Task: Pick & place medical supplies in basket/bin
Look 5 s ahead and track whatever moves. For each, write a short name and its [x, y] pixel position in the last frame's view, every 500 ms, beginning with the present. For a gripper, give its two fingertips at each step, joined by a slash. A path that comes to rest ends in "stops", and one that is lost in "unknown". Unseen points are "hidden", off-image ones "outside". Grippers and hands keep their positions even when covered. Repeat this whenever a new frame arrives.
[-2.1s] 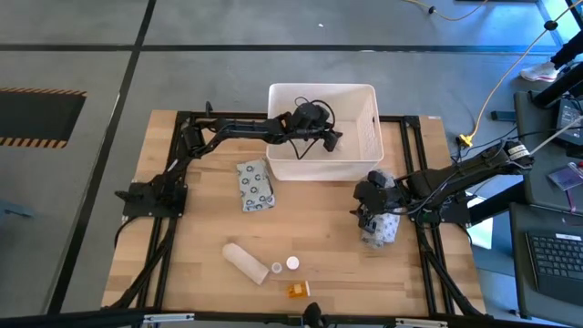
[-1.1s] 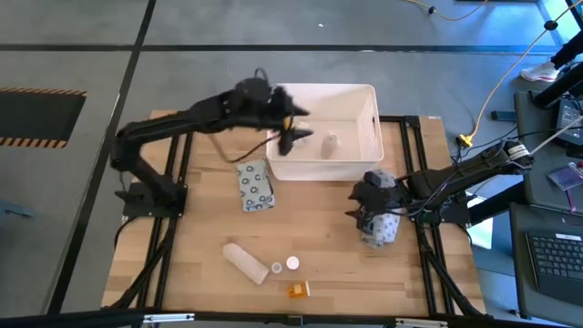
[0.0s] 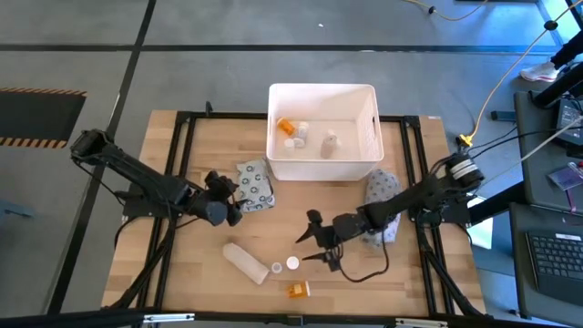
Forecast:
white-capped pink pill bottle: [292, 263] [292, 263] [293, 263] [295, 261] [297, 181] [293, 154] [286, 144] [283, 136] [286, 130] [289, 134] [292, 144]
robot's right gripper: [302, 259]/[296, 243] [293, 271]/[286, 255] [293, 269]/[287, 257] [293, 269]/[288, 259] [309, 188]/[308, 174] [289, 127]/[290, 115] [283, 137]/[284, 128] [279, 141]/[281, 133] [282, 131]/[284, 122] [285, 135]/[287, 127] [284, 145]/[286, 137]

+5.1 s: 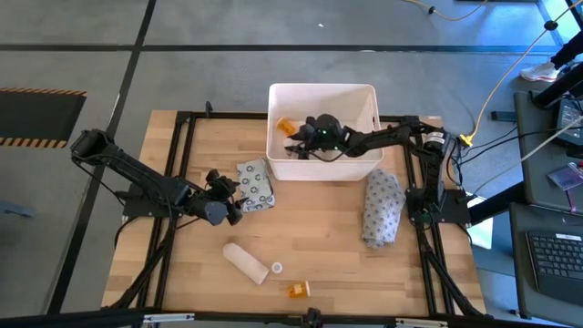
small white pill bottle: [277, 268] [277, 268] [277, 268] [277, 268] [277, 268] [277, 268] [277, 268] [277, 268] [278, 256] [284, 196] [289, 148]
robot's right gripper: [286, 146]/[288, 139] [287, 150]/[290, 140] [286, 133]/[292, 119] [300, 145]/[303, 124] [292, 236]/[286, 215] [280, 263]/[274, 243] [281, 272]/[273, 254] [277, 277]/[270, 262] [275, 273]/[271, 265] [279, 231]/[276, 220] [288, 145]/[289, 136]

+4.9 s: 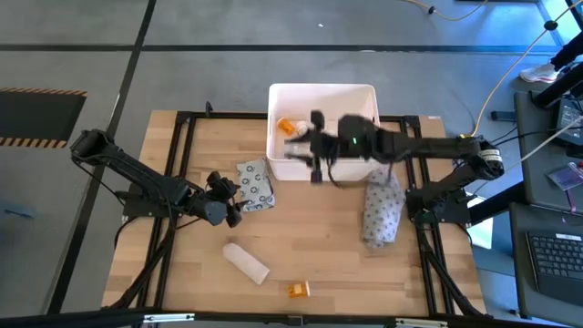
small white pill bottle: [289, 149] [288, 144] [288, 139] [288, 141] [289, 150] [291, 151] [291, 150] [299, 151] stops
robot's right gripper: [286, 154]/[286, 144] [293, 132]/[295, 124] [285, 143]/[286, 136] [282, 142]/[284, 135] [281, 154]/[282, 148] [285, 155]/[286, 148] [285, 155]/[286, 147] [281, 145]/[283, 133] [300, 177]/[296, 160] [318, 262]/[309, 246] [309, 284]/[303, 268]

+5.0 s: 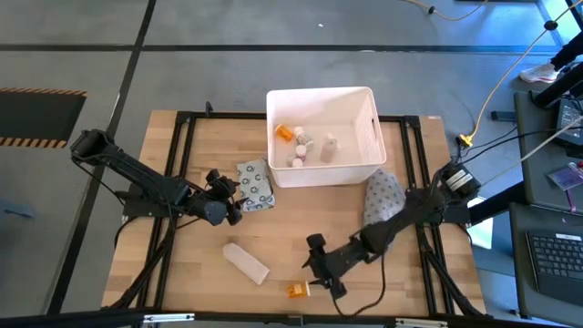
orange pill bottle with white cap: [298, 290] [298, 290] [298, 290] [298, 290] [298, 290] [298, 290] [298, 290] [297, 290] [297, 289] [302, 243] [308, 169]
robot's left gripper: [241, 184]/[249, 198] [241, 186]/[249, 199] [241, 186]/[249, 199] [241, 186]/[249, 199] [241, 186]/[249, 199] [240, 178]/[249, 191] [238, 173]/[248, 186] [238, 172]/[248, 185] [238, 173]/[248, 186] [239, 174]/[248, 187] [241, 186]/[249, 200]
robot's right gripper: [309, 284]/[303, 268] [306, 287]/[301, 271] [307, 290]/[302, 274] [307, 294]/[302, 268] [307, 295]/[305, 269] [303, 300]/[301, 274] [304, 298]/[302, 278] [304, 299]/[301, 282] [303, 297]/[301, 283] [306, 265]/[304, 249] [318, 170]/[323, 155]

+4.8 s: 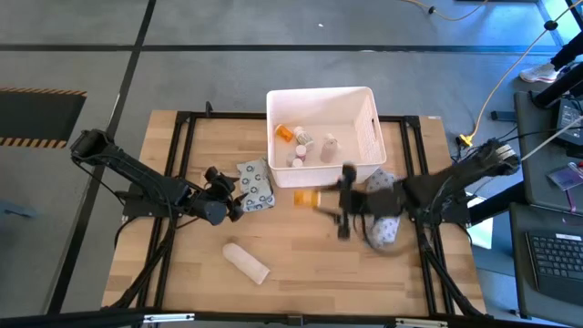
orange pill bottle with white cap: [307, 198] [310, 125] hidden hidden hidden hidden hidden hidden hidden [312, 145] [312, 145]
robot's left gripper: [240, 179]/[249, 192] [242, 188]/[249, 201] stops
robot's right gripper: [313, 209]/[315, 192] [315, 135]/[321, 121] [313, 136]/[315, 123] [320, 137]/[313, 128] [320, 137]/[311, 130] [311, 136]/[305, 127] [311, 141]/[301, 129] [307, 144]/[295, 129] [295, 132]/[290, 110] [322, 204]/[308, 182] [322, 251]/[306, 229]

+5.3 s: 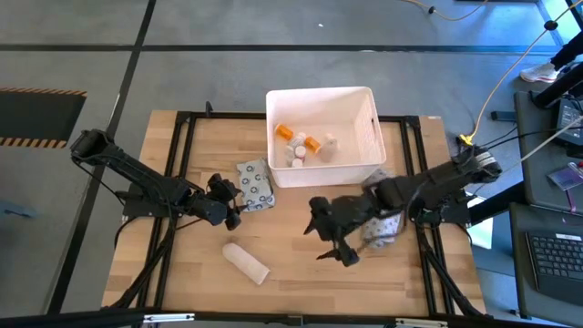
large translucent white bottle: [246, 263] [246, 263] [246, 263] [246, 263] [250, 256] [259, 242] [270, 225] [289, 201] [308, 177] [325, 155] [333, 138]
robot's left gripper: [242, 192]/[248, 205] [253, 212]/[255, 227] [252, 245]/[244, 262] [252, 262]/[245, 277] [249, 257]/[243, 270] [251, 259]/[249, 266] [277, 217]/[276, 226] [309, 159]/[308, 168] [322, 156]/[322, 163] [323, 162]/[322, 170] [333, 137]/[333, 144]
robot's right gripper: [318, 258]/[306, 234] [316, 252]/[311, 227] [315, 250]/[311, 226] [300, 256]/[297, 232] [300, 255]/[297, 231] [320, 250]/[315, 225] [352, 236]/[344, 213] [358, 231]/[350, 206] [361, 228]/[355, 201] [352, 195]/[359, 170] [350, 201]/[354, 176]

